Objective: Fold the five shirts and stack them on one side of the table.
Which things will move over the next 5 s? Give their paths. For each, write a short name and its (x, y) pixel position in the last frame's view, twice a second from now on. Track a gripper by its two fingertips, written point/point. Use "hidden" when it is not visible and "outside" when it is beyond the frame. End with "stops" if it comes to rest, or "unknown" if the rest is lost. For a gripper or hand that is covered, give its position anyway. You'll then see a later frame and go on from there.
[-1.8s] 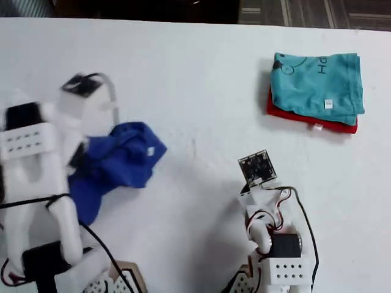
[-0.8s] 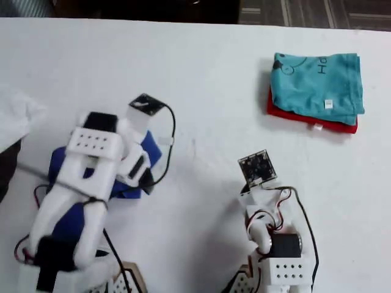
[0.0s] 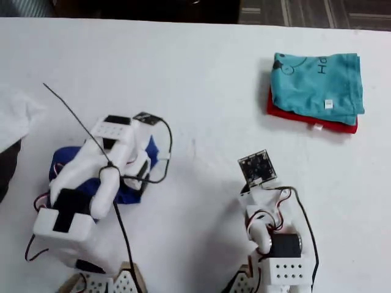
blue printed T-shirt: (98, 177) (100, 178) (100, 178) (94, 172) (74, 174) (65, 176) (64, 176) (64, 176) (103, 171) (143, 167) (166, 164)
left gripper: (140, 192)/(126, 168) (145, 197)/(134, 175) (134, 185)/(130, 180) (92, 157)/(87, 153) (12, 155)/(9, 157) outside outside outside outside outside (72, 175)/(66, 174)
right gripper: (246, 188)/(252, 186) (246, 188)/(252, 186) (246, 188)/(252, 186) (247, 184)/(253, 183) (237, 165)/(245, 161) (165, 147)/(180, 134) (117, 154)/(133, 140) (126, 158)/(131, 153) (176, 162)/(181, 158) (225, 166)/(231, 163) (241, 162)/(250, 158)

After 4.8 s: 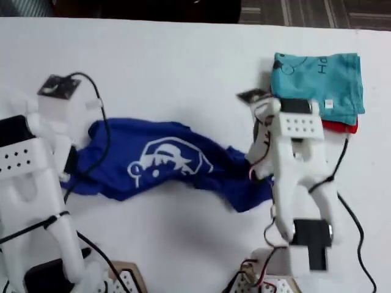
blue printed T-shirt: (166, 164) (167, 164) (166, 158) (165, 143) (164, 129) (162, 106) (171, 177) (179, 196) (184, 196) stops
left gripper: (71, 173)/(65, 172) (73, 178)/(67, 176) (70, 171)/(65, 169) (61, 145)/(55, 143) (52, 119)/(45, 116) (49, 90)/(42, 88) (87, 157)/(81, 155) (96, 193)/(90, 190) stops
right gripper: (255, 168)/(261, 166) (219, 153)/(233, 145) (196, 134)/(213, 125) (193, 110)/(205, 103) (189, 86)/(197, 82) (211, 70)/(218, 67) (226, 175)/(234, 170) (238, 193)/(252, 183) (218, 167)/(235, 159) (206, 162)/(219, 157) (208, 161)/(214, 159)

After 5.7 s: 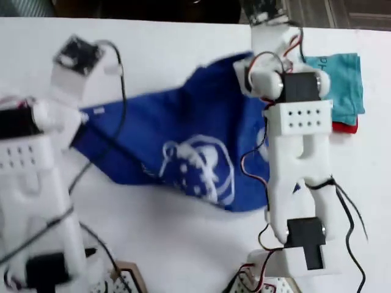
blue printed T-shirt: (194, 137) (194, 117) (195, 101) (208, 134) (218, 160) (221, 158) (228, 167) (239, 185) (217, 183) (193, 158) (189, 149)
left gripper: (79, 124)/(73, 121) (71, 90)/(65, 87) (54, 87)/(61, 87) (25, 104)/(36, 107) (3, 119)/(16, 123) (8, 126)/(21, 129) (20, 144)/(33, 147) (24, 176)/(39, 180) (30, 163)/(44, 167) (53, 125)/(61, 127) (75, 92)/(74, 92)
right gripper: (249, 68)/(256, 67) (267, 46)/(275, 45) (292, 16)/(303, 15) (329, 68)/(344, 69) (357, 115)/(375, 117) (350, 133)/(370, 136) (360, 140)/(380, 143) (366, 175)/(385, 178) (333, 130)/(354, 132) (283, 73)/(298, 74) (263, 61)/(274, 61)

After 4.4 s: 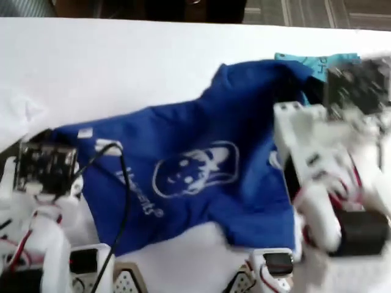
blue printed T-shirt: (194, 159) (190, 151) (187, 146) (186, 157) (186, 161) (186, 161) (188, 165) (190, 179) (192, 184) stops
left gripper: (49, 132)/(59, 134) (70, 99)/(71, 99) (89, 76)/(83, 75) (100, 96)/(94, 94) (105, 104)/(99, 102) (106, 106)/(99, 105) (105, 118)/(99, 116) (109, 157)/(104, 154) (112, 186)/(107, 183) (112, 197)/(106, 193) (112, 199)/(106, 195)
right gripper: (287, 76)/(303, 76) (267, 64)/(279, 63) (250, 60)/(257, 58) (239, 86)/(245, 85) (233, 92)/(239, 91) (237, 90)/(243, 88) (245, 97)/(251, 96) (256, 135)/(262, 134) (263, 170)/(270, 169) (259, 189)/(266, 188) (258, 197)/(265, 195)

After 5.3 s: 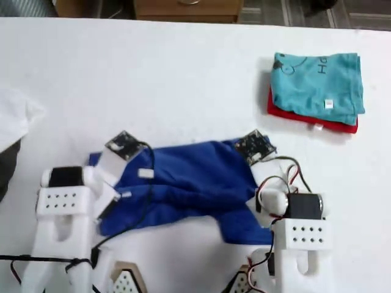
blue printed T-shirt: (192, 187) (192, 187) (192, 186) (191, 185) (188, 182) (181, 172) (178, 168) stops
left gripper: (115, 200)/(109, 195) (119, 211)/(104, 195) (113, 191)/(102, 180) (107, 172)/(99, 165) (101, 152)/(95, 150) (96, 136)/(90, 134) (93, 130)/(84, 127) (95, 146)/(84, 141) (99, 170)/(89, 163) (101, 184)/(92, 177) (102, 185)/(93, 178)
right gripper: (257, 199)/(265, 197) (257, 197)/(273, 189) (256, 178)/(269, 173) (255, 160)/(264, 157) (252, 144)/(258, 142) (239, 133)/(245, 131) (234, 127)/(244, 124) (231, 135)/(244, 131) (229, 163)/(240, 159) (228, 187)/(237, 182) (229, 187)/(237, 183)

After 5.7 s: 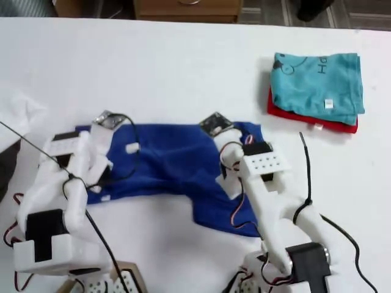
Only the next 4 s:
right gripper: (230, 189)/(237, 185) (235, 193)/(242, 189) (239, 199)/(246, 196) (241, 216)/(247, 212) (230, 193)/(237, 189) (212, 208)/(219, 203) (217, 204)/(223, 199) (220, 203)/(226, 198) (223, 203)/(229, 198)

